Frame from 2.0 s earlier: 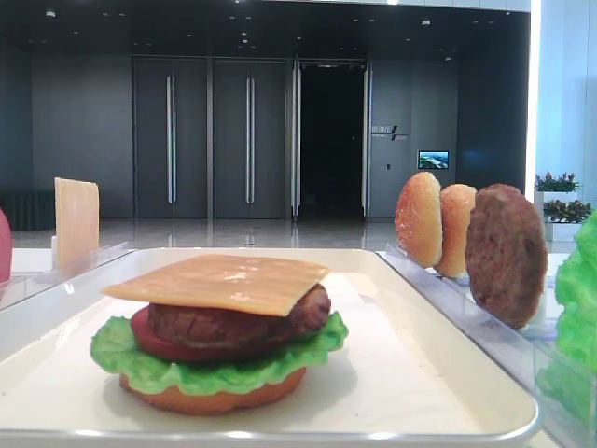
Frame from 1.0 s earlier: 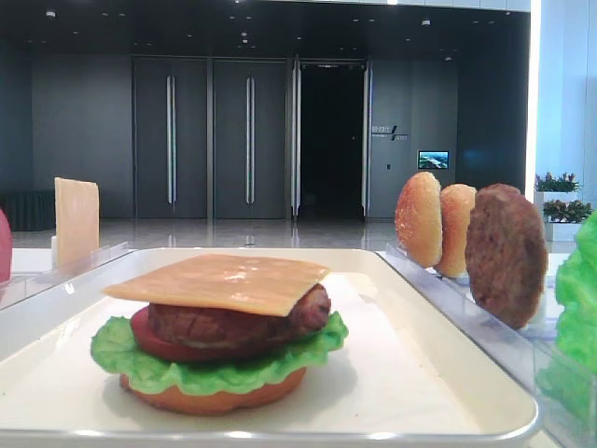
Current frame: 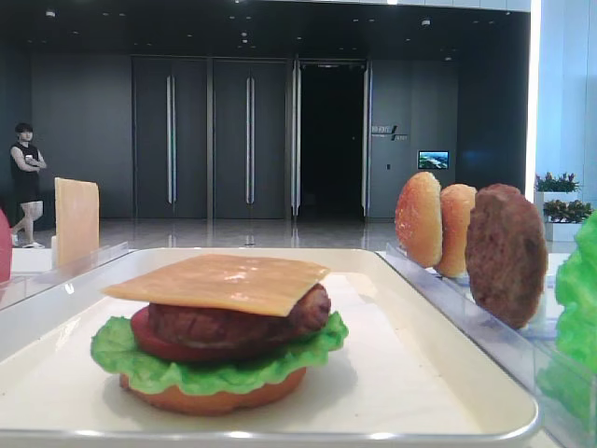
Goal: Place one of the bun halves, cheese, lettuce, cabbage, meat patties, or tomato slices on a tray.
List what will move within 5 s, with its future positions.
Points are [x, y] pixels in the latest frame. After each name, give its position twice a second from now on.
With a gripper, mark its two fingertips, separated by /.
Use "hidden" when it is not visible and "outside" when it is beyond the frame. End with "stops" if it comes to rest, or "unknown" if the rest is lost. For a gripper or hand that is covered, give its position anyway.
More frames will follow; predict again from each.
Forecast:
black two-finger gripper: outside outside outside outside outside outside [511, 107]/[573, 115] [439, 112]/[502, 122] [393, 138]/[456, 151] [389, 175]/[443, 184] [398, 196]/[430, 198]

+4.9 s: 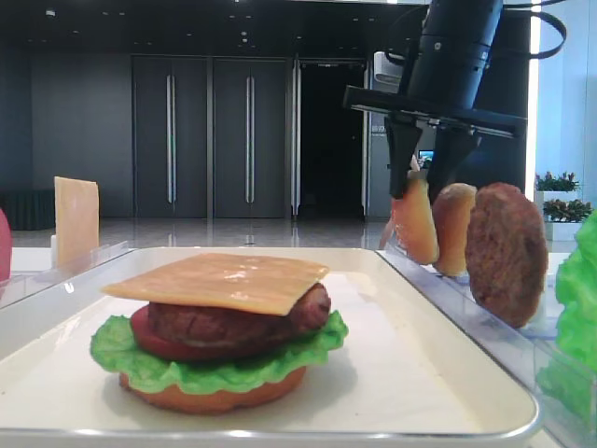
sesame top bun half: [415, 217] [415, 217] [397, 117] [317, 90] [238, 102] [191, 159] [183, 200] [191, 219] [225, 240] [237, 258] [237, 258]
black two-finger gripper: [397, 196]/[430, 199] [399, 195]/[428, 197] [384, 90]/[415, 91] [321, 34]/[359, 59] [250, 24]/[292, 71] [202, 76]/[243, 132] [197, 118]/[239, 171] [200, 140]/[250, 212] [220, 147]/[294, 236] [249, 68]/[324, 162] outside

